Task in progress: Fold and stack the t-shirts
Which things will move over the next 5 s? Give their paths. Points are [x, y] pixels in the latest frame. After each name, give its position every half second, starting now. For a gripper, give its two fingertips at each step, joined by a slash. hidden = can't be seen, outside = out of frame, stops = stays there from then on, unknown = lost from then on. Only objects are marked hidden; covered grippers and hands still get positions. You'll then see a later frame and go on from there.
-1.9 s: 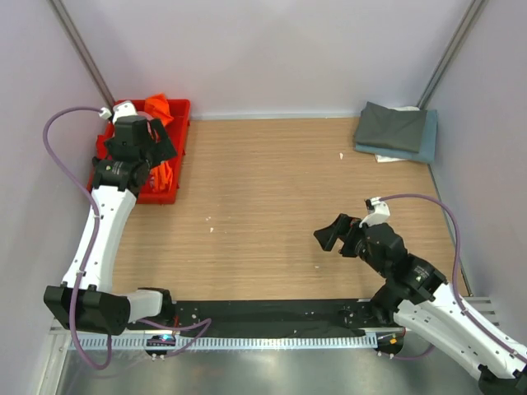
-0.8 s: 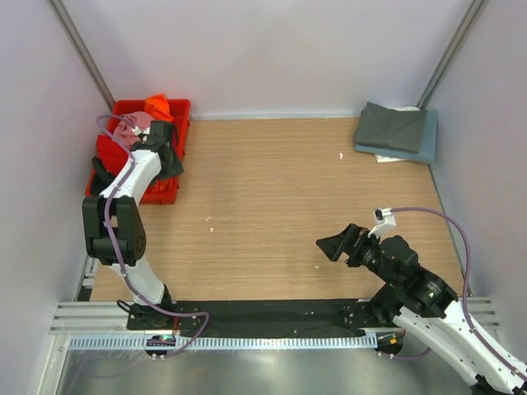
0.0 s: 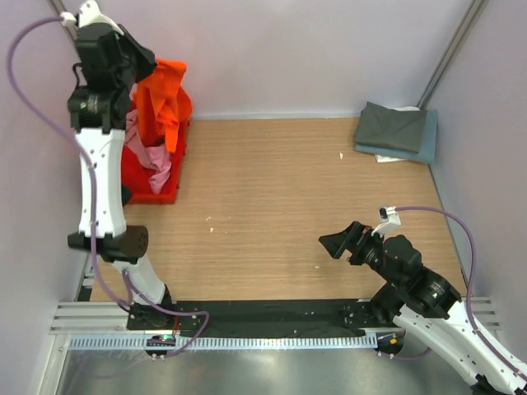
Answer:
orange t-shirt: [162, 103] [215, 165] [222, 179] [211, 175] [209, 172] [209, 171] [257, 181] [271, 185] [271, 185] [277, 184] [279, 187]
robot's left gripper: [153, 53]/[153, 53] [210, 137]/[236, 128] [175, 188]/[206, 183] [147, 212]/[179, 203] [141, 212]/[174, 202] [141, 212]/[173, 202] [145, 212]/[177, 203] [186, 222]/[212, 216] [206, 233]/[223, 229] [221, 219]/[222, 219] [199, 197]/[228, 190]
robot's right gripper: [320, 238]/[340, 241] [335, 213]/[360, 221] [272, 224]/[301, 222] [227, 242]/[252, 237] [216, 234]/[239, 228] [235, 228]/[235, 228] [345, 202]/[346, 202] [341, 217]/[341, 217] [341, 221]/[341, 221] [343, 222]/[343, 222] [348, 210]/[348, 210]

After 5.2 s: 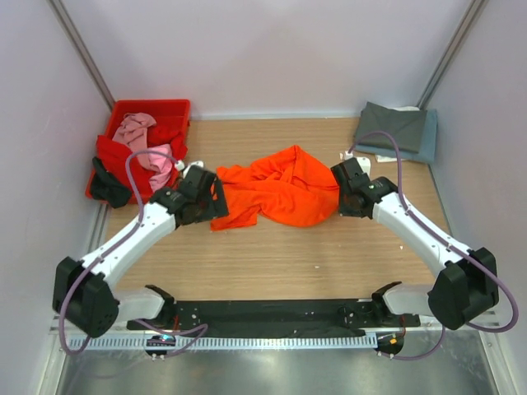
orange t-shirt: [277, 189] [275, 190] [277, 190] [279, 191] [268, 191] [279, 222] [295, 224] [286, 203] [290, 192] [292, 188] [283, 192]
robot's left gripper: [198, 218]/[224, 211] [201, 237]/[218, 232] [205, 223]/[222, 220] [219, 217]/[219, 217] [201, 167]/[202, 167] [143, 180]/[144, 181] [179, 122]/[179, 122] [209, 152]/[233, 142] [220, 173]/[247, 167] [252, 226]/[276, 221] [220, 233]/[246, 224]
robot's right gripper: [348, 211]/[349, 211] [348, 215]/[349, 215] [349, 215]/[350, 215] [348, 215]/[349, 215] [364, 166]/[365, 166] [477, 193]/[478, 193] [445, 126]/[446, 126] [341, 164]/[368, 166] [339, 161]/[369, 166] [324, 196]/[351, 202] [331, 192]/[360, 198]

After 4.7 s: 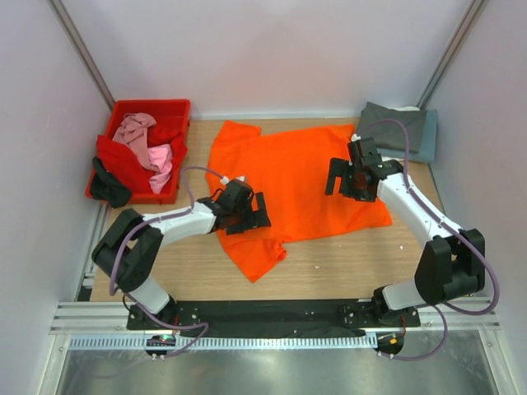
orange t-shirt: [288, 190] [278, 193] [278, 193] [278, 193] [278, 193] [277, 194] [275, 195] [275, 197] [277, 197] [278, 192] [279, 187]
robot's left gripper: [243, 229]/[268, 223] [218, 233]/[244, 226] [215, 269]/[242, 264] [226, 283]/[247, 276] [239, 280]/[239, 280] [220, 274]/[220, 274] [215, 273]/[215, 273] [211, 265]/[211, 265] [205, 261]/[205, 260] [208, 214]/[208, 214] [211, 187]/[211, 187]
robot's right gripper: [327, 193]/[355, 198] [334, 191]/[362, 198] [342, 196]/[371, 205] [343, 201]/[371, 210] [365, 202]/[391, 219] [364, 226]/[378, 245] [366, 229]/[369, 233] [369, 222]/[369, 223] [370, 228]/[370, 228] [369, 212]/[370, 212] [369, 202]/[369, 202]

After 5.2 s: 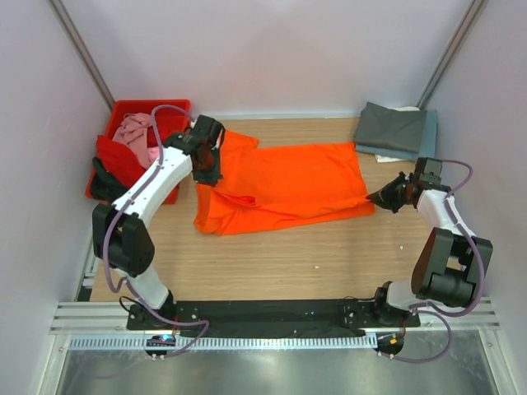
orange t-shirt: [279, 186] [280, 184] [280, 183] [280, 183] [280, 183] [281, 183] [281, 190] [281, 199] [282, 202] [288, 211] [290, 221]
robot's left gripper: [214, 184]/[214, 184] [216, 171]/[216, 171] [201, 158]/[223, 158] [192, 189]/[215, 184] [196, 223]/[214, 217] [207, 217]/[210, 216] [205, 225]/[205, 225] [181, 216]/[204, 208] [213, 225]/[228, 220] [222, 242]/[238, 239] [220, 179]/[248, 175]
robot's right gripper: [369, 198]/[369, 198] [367, 196]/[367, 196] [363, 173]/[373, 190] [340, 177]/[355, 190] [336, 192]/[351, 203] [336, 196]/[350, 207] [342, 207]/[358, 220] [350, 199]/[367, 214] [329, 200]/[346, 213] [337, 215]/[354, 230] [349, 191]/[370, 208]

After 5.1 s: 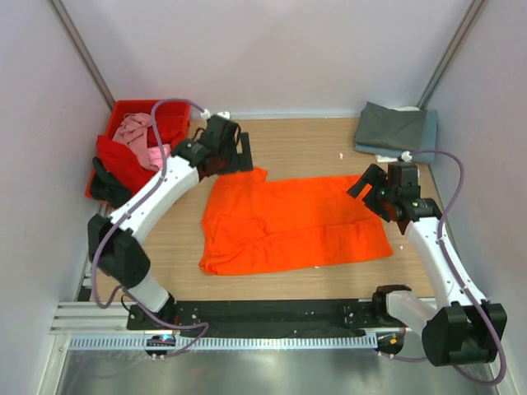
robot's left gripper: [219, 171]/[248, 166] [222, 157]/[242, 154] [231, 164]/[240, 162] [231, 160]/[231, 160] [232, 154]/[232, 154] [230, 158]/[230, 158] [229, 159]/[229, 159] [225, 157]/[225, 157] [217, 175]/[217, 175] [233, 154]/[233, 154] [231, 164]/[231, 164]
robot's right gripper: [349, 191]/[371, 207] [348, 199]/[370, 213] [347, 201]/[370, 215] [342, 189]/[364, 203] [350, 164]/[368, 172] [353, 172]/[366, 177] [362, 175]/[362, 175] [366, 178]/[366, 178] [372, 174]/[373, 174] [370, 166]/[371, 166] [372, 177]/[373, 177]

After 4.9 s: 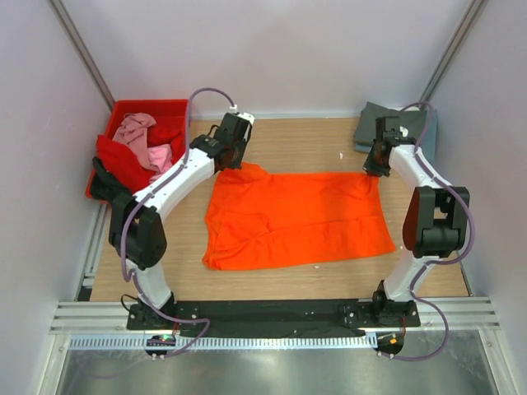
orange t-shirt: [295, 219] [300, 225] [301, 232] [298, 236] [297, 237] [296, 235] [286, 219] [273, 212] [263, 210] stops
robot's left gripper: [231, 161]/[232, 161] [229, 188]/[229, 189] [223, 198]/[223, 199] [214, 226]/[218, 228] [204, 221]/[225, 224] [228, 240]/[242, 241] [237, 198]/[247, 197] [259, 155]/[280, 159] [247, 104]/[276, 114] [223, 212]/[247, 212] [231, 233]/[253, 231]
robot's right gripper: [371, 174]/[371, 174] [382, 182]/[382, 182] [381, 198]/[381, 198] [377, 202]/[396, 212] [367, 176]/[388, 189] [335, 201]/[343, 204] [326, 211]/[335, 215] [288, 248]/[301, 252] [290, 199]/[313, 204] [276, 136]/[282, 138] [264, 155]/[267, 156]

